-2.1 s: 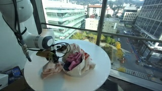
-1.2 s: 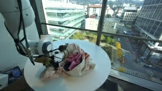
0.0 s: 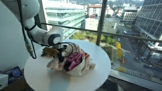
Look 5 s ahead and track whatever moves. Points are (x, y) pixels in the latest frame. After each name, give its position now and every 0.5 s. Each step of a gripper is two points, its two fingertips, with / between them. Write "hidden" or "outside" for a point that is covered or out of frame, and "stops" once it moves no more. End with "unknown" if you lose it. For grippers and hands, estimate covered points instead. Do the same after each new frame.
peach cloth: (56, 64) (65, 56) (69, 55) (71, 57) (73, 59) (73, 59) (72, 58) stops
gripper: (59, 63)/(57, 62) (69, 53)/(68, 52) (72, 52)/(71, 52) (77, 58)/(76, 57) (78, 60)/(77, 59) (79, 60)/(76, 58) (76, 56)/(72, 51) (74, 54)/(68, 50) (76, 53)/(70, 53) (75, 58)/(73, 57) (76, 58)/(75, 58)

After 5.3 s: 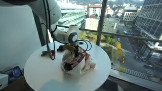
gripper: (76, 59)/(75, 58) (77, 59)/(73, 57) (77, 56)/(71, 53) (75, 51)/(69, 49) (71, 44)/(64, 43) (70, 44)/(63, 43) (65, 47)/(58, 45) (60, 52)/(53, 50) (64, 59)/(57, 56) (66, 62)/(59, 60) (66, 63)/(62, 61)

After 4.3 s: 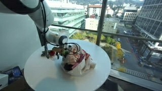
peach cloth: (72, 57) (73, 57) (73, 56) (72, 55) (70, 53) (69, 51) (65, 51) (62, 52) (60, 52) stops
white and red plastic bag of clothes: (78, 61) (78, 61) (78, 61) (76, 60) (73, 58) (70, 55) (67, 54) (65, 55) (64, 56) stops
gripper: (65, 62)/(59, 59) (66, 63)/(60, 61) (66, 62)/(63, 61) (62, 59)/(62, 59) (60, 53)/(60, 53) (61, 44)/(61, 44) (57, 45)/(56, 45) (52, 51)/(52, 51) (51, 51)/(47, 48) (54, 48)/(47, 43) (57, 48)/(50, 44)

